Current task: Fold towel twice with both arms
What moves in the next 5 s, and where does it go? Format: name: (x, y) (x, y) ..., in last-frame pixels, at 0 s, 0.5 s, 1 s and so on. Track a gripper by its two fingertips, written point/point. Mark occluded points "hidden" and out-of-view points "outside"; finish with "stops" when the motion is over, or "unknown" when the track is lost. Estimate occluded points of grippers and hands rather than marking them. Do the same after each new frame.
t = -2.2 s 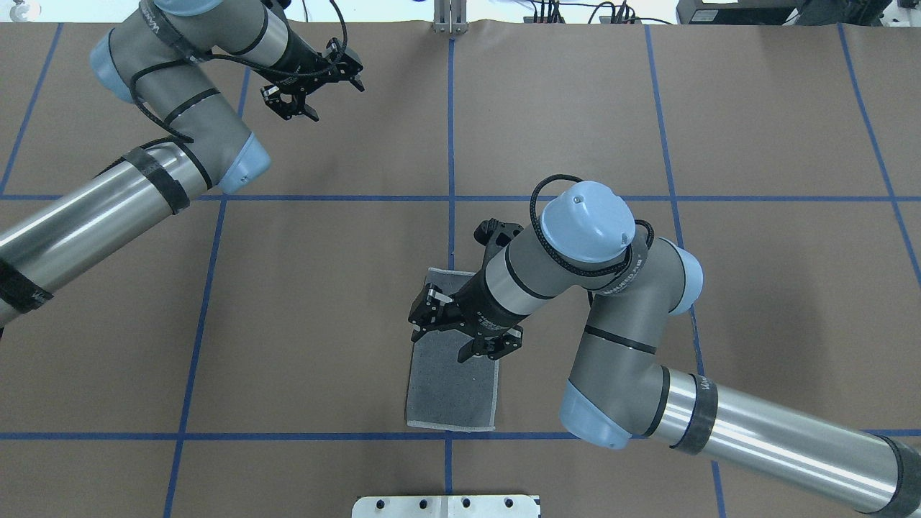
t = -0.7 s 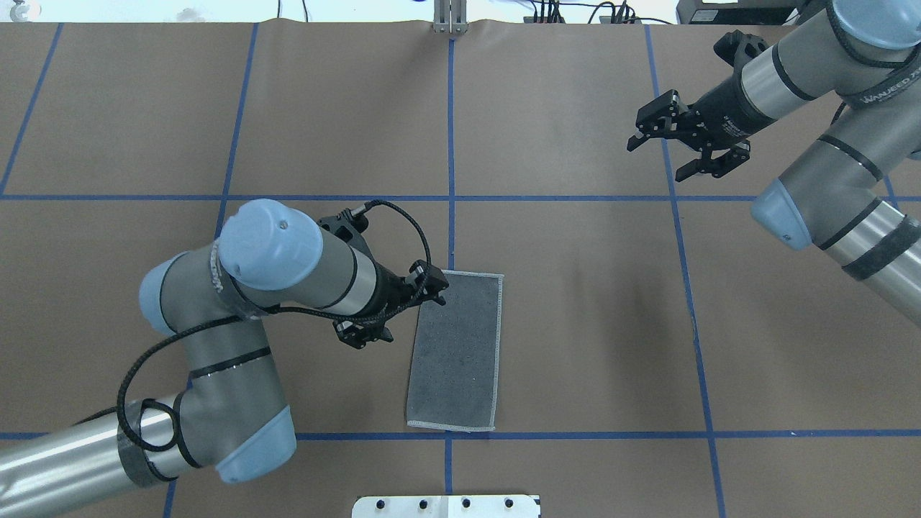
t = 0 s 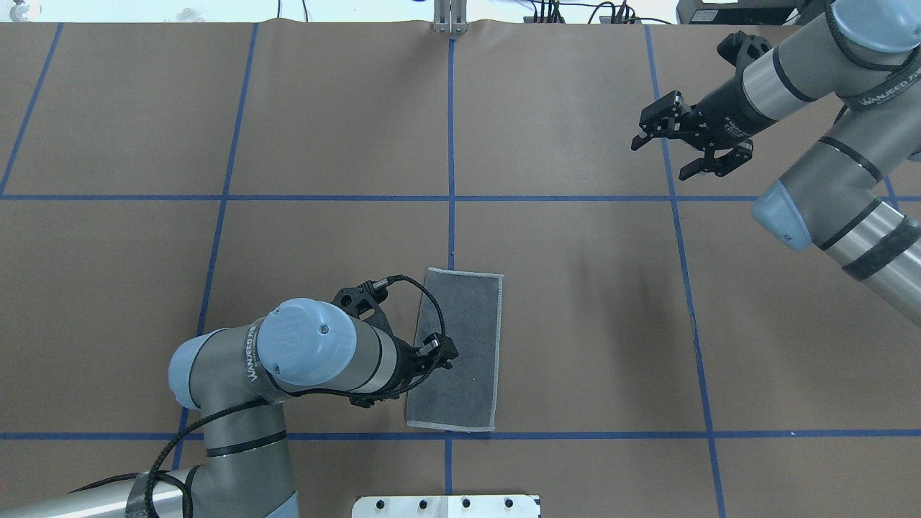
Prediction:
grey and pink towel: (455, 350) (455, 350) (455, 350) (455, 350) (455, 350) (455, 350) (457, 350) (459, 352) (456, 347) (456, 340) (458, 309)
robot's left gripper: (398, 395)/(446, 370) (404, 407)/(445, 386) (408, 408)/(442, 391) (406, 408)/(440, 392) (410, 409)/(435, 397) (410, 408)/(429, 399) (423, 403)/(424, 403) (432, 403)/(433, 403) (439, 385)/(439, 385) (464, 336)/(464, 336) (446, 287)/(447, 286)

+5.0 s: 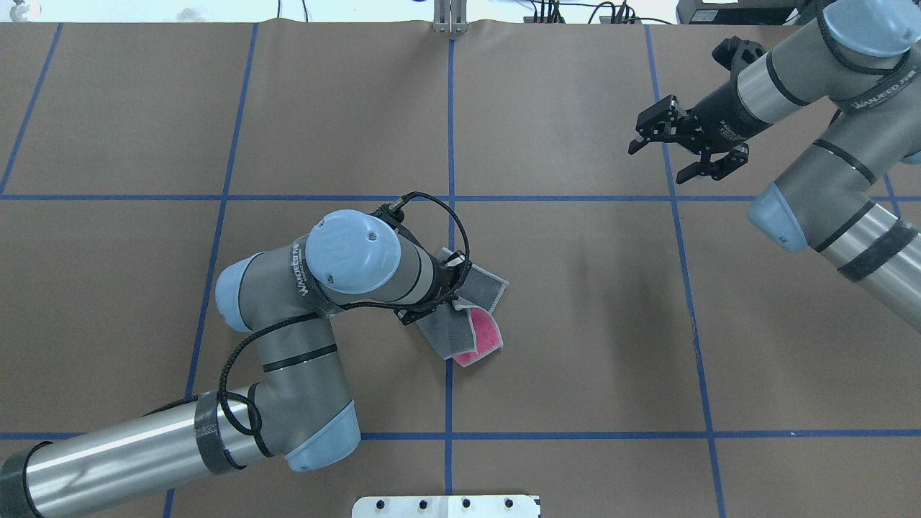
grey and pink towel: (458, 309) (452, 292) (451, 286) (451, 280) (452, 274) (454, 267) (459, 257) stops
robot's left gripper: (446, 287)/(447, 286) (440, 269)/(440, 269) (436, 261)/(437, 261) (439, 253)/(440, 252) (448, 242)/(448, 241) (460, 227)/(460, 227) (468, 219)/(468, 217) (458, 214)/(468, 181) (429, 171)/(440, 119) (364, 151)/(379, 101) (283, 146)/(305, 100)
robot's right gripper: (631, 152)/(675, 179) (629, 150)/(673, 177) (628, 150)/(672, 177) (629, 151)/(674, 178) (632, 153)/(676, 180) (632, 154)/(676, 180) (633, 154)/(677, 181) (632, 154)/(676, 181) (625, 152)/(669, 179) (580, 178)/(626, 207) (492, 213)/(536, 249)

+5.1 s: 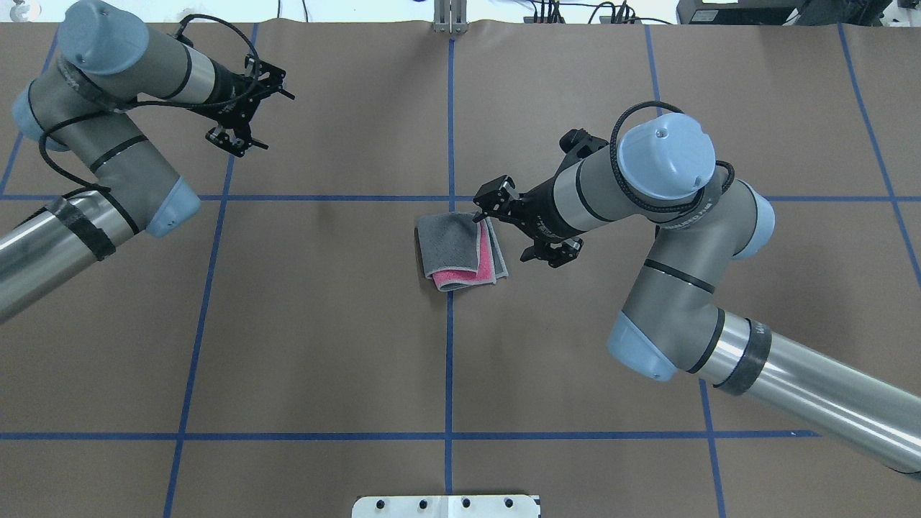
robot's left gripper: (266, 145)/(290, 100) (242, 142)/(269, 98) stops
robot's right gripper: (479, 219)/(523, 254) (455, 235)/(496, 266) (454, 250)/(493, 279) (450, 255)/(480, 276) (456, 259)/(482, 277) (458, 261)/(480, 277) (460, 263)/(480, 277) (469, 270)/(473, 273) (469, 268)/(469, 268) (474, 261)/(474, 261) (469, 261)/(485, 272)

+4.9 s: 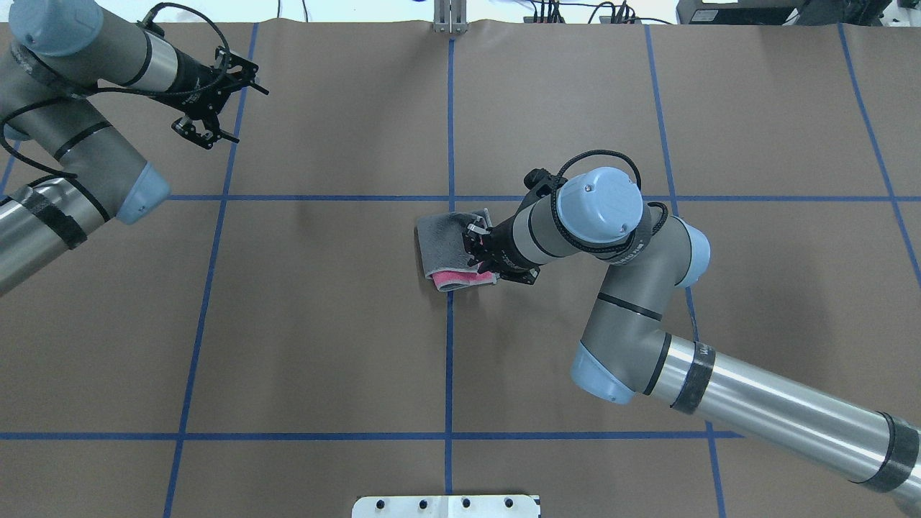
grey and pink towel: (458, 252) (458, 252) (458, 252) (458, 252) (458, 252) (458, 252) (474, 253) (493, 253) stops
robot's left gripper: (238, 139)/(265, 95) (238, 138)/(265, 95) (237, 138)/(264, 94) (236, 135)/(262, 91) (235, 134)/(261, 90) (234, 133)/(261, 89) (235, 132)/(262, 89) (236, 131)/(263, 87) (230, 119)/(257, 75) (146, 88)/(184, 58) (17, 66)/(69, 61)
robot's right gripper: (473, 262)/(480, 268) (464, 260)/(492, 281) (462, 265)/(487, 283) (461, 267)/(483, 283) (469, 274)/(469, 274) (472, 264)/(472, 265) (504, 264)/(505, 264) (523, 255)/(524, 255) (544, 195)/(573, 214) (634, 152)/(678, 175) (788, 130)/(837, 145)

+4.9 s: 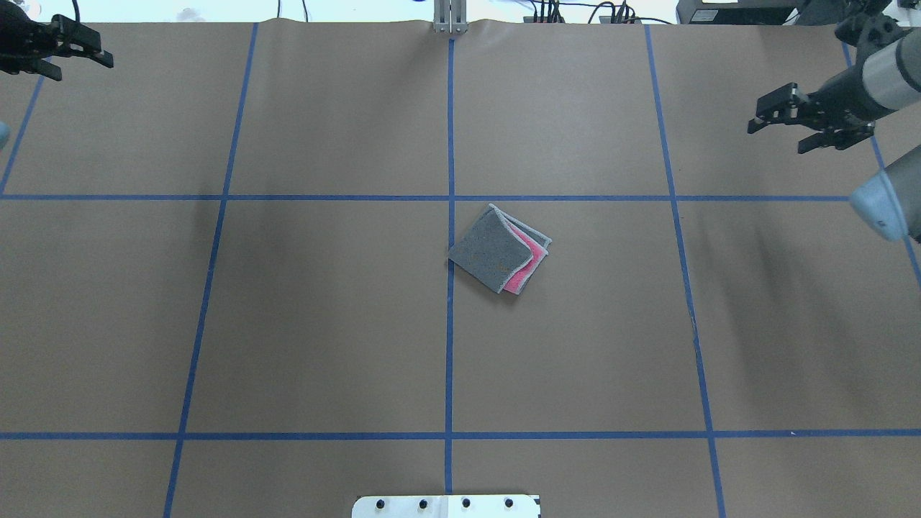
robot's left gripper: (58, 75)/(105, 64) outside outside outside outside outside stops
robot's right gripper: (746, 131)/(793, 150) (908, 150)/outside outside outside outside outside outside outside outside stops

